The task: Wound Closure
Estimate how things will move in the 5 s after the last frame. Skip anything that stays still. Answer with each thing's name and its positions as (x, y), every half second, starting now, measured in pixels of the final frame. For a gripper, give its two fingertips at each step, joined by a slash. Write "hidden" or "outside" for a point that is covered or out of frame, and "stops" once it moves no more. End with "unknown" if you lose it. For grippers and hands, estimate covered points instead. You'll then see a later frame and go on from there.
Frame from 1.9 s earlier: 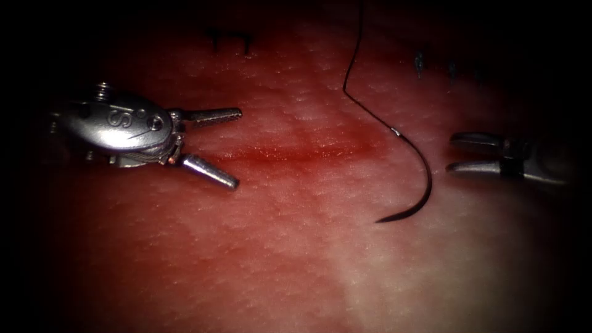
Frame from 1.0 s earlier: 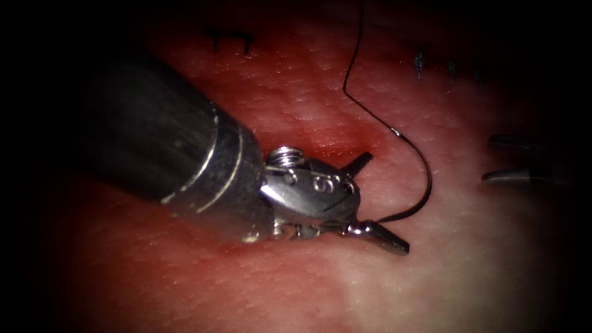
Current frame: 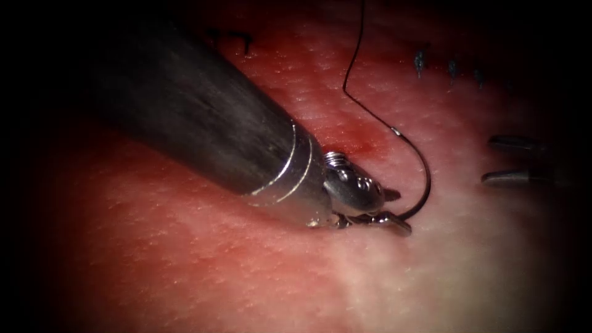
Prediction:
curved suture needle: (421, 180) (388, 147) (386, 151) (386, 165) (385, 165) (388, 154) (379, 148) (349, 148) (319, 148) (312, 148) (309, 148)
left gripper: (400, 194)/(410, 231) (361, 179)/(364, 193) (348, 182)/(348, 195) (345, 189)/(346, 203) (346, 191)/(347, 207) (318, 142)/(330, 231) (305, 122)/(321, 237) (316, 147)/(325, 216) (327, 172)/(329, 194) (330, 176)/(331, 187) (331, 174)/(333, 184)
right gripper: (489, 141)/(482, 178) (478, 140)/(466, 168) (444, 120)/(431, 148) (419, 94)/(395, 119) (381, 99)/(369, 115) (383, 85)/(374, 100) (373, 77)/(366, 93) (345, 77)/(339, 98) (316, 77)/(312, 103) (308, 77)/(301, 101) (305, 76)/(294, 98)

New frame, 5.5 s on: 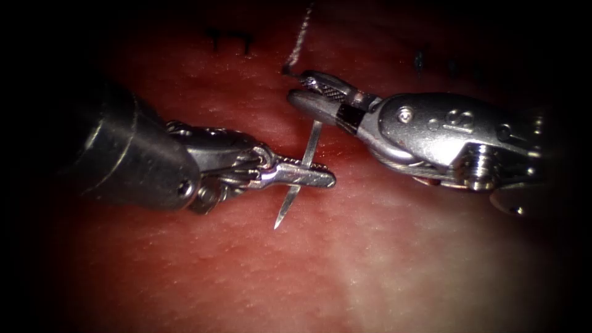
curved suture needle: (307, 148) (297, 145) (271, 127) (241, 111) (231, 108) (236, 107) (236, 112) (229, 140) (226, 163) (225, 183) (232, 183)
left gripper: (331, 173)/(334, 181) (246, 138)/(251, 214) (223, 151)/(228, 238) (245, 180)/(252, 254) (251, 189)/(260, 263) (245, 191)/(254, 265) (241, 189)/(251, 264) (232, 185)/(242, 260) (226, 188)/(236, 261) stops
right gripper: (302, 76)/(288, 95) (282, 71)/(274, 91) (248, 60)/(245, 81) (217, 57)/(216, 77) (207, 60)/(207, 80) (212, 62)/(213, 82) (213, 72)/(214, 89) (206, 105)/(206, 123) (203, 131)/(204, 149) (203, 154)/(204, 172) (211, 154)/(210, 177)

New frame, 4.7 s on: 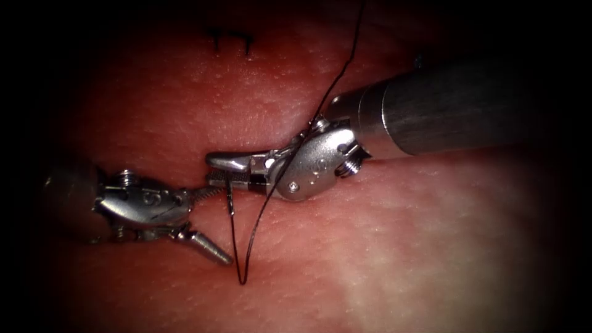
curved suture needle: (228, 187) (236, 179) (246, 168) (240, 177) (245, 182) (249, 182) (242, 193) (241, 201) (251, 188) (244, 174) (240, 165)
left gripper: (223, 190)/(231, 262) (224, 189)/(232, 263) (225, 188)/(232, 263) (225, 188)/(232, 263) (225, 188)/(231, 263) (225, 189)/(231, 263) (219, 188)/(226, 263) (215, 187)/(224, 264) (230, 192)/(239, 268) (242, 201)/(252, 274) (241, 206)/(251, 277)
right gripper: (207, 159)/(208, 179) (216, 150)/(214, 173) (227, 139)/(224, 163) (221, 146)/(217, 172) (225, 153)/(222, 179) (229, 154)/(226, 179) (225, 162)/(223, 184) (227, 167)/(225, 187) (236, 157)/(234, 176) (226, 144)/(225, 162) (220, 135)/(219, 152)

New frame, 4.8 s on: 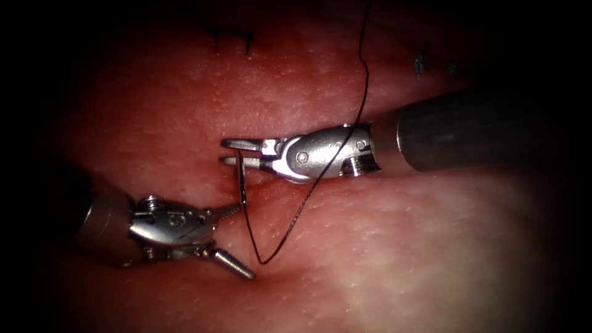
curved suture needle: (241, 175) (237, 151) (232, 137) (229, 129) (229, 127) (231, 136) (238, 151) (238, 164) (235, 162) (234, 153) (232, 143)
left gripper: (240, 206)/(253, 277) (241, 205)/(249, 277) (241, 205)/(247, 278) (239, 206)/(245, 279) (237, 208)/(243, 280) (233, 213)/(240, 283) (228, 216)/(238, 284) (224, 216)/(234, 283) (221, 216)/(230, 283) (219, 216)/(225, 283) (217, 216)/(221, 282)
right gripper: (222, 142)/(221, 161) (218, 123)/(216, 138) (212, 114)/(210, 127) (210, 109)/(208, 120) (211, 110)/(207, 120) (213, 122)/(209, 132) (220, 132)/(217, 142) (219, 137)/(215, 150) (215, 137)/(211, 149) (215, 135)/(211, 144) (215, 132)/(211, 139)

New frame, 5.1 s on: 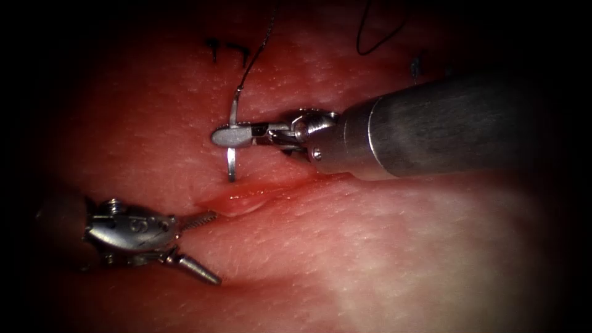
curved suture needle: (232, 142) (239, 134) (241, 148) (246, 166) (238, 164) (231, 164) (234, 176) (237, 187) (230, 207) (227, 219) (231, 215)
left gripper: (216, 216)/(220, 282) (220, 220)/(226, 269) (235, 223)/(241, 264) (230, 221)/(236, 264) (223, 219)/(229, 269) (217, 224)/(225, 277) stops
right gripper: (215, 131)/(211, 138) (222, 124)/(218, 131) (222, 133)/(219, 143) (229, 142)/(226, 156) (226, 133)/(222, 149) (223, 133)/(220, 149) (222, 146)/(219, 162) (220, 158)/(218, 175) (215, 174)/(213, 190) (214, 183)/(212, 199) (219, 180)/(217, 195)

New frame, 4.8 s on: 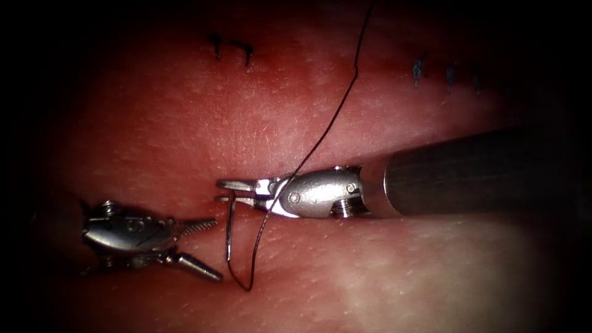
curved suture needle: (230, 218) (233, 211) (236, 213) (233, 209) (253, 184) (243, 183) (241, 182) (238, 182) (233, 186) stops
right gripper: (217, 183)/(216, 199) (222, 175)/(220, 190) (225, 178)/(223, 192) (222, 176)/(220, 191) (260, 164)/(278, 203) (292, 150)/(285, 198) (268, 152)/(260, 204) (237, 145)/(232, 196) (223, 148)/(222, 200) (222, 144)/(223, 195) (219, 152)/(220, 187)

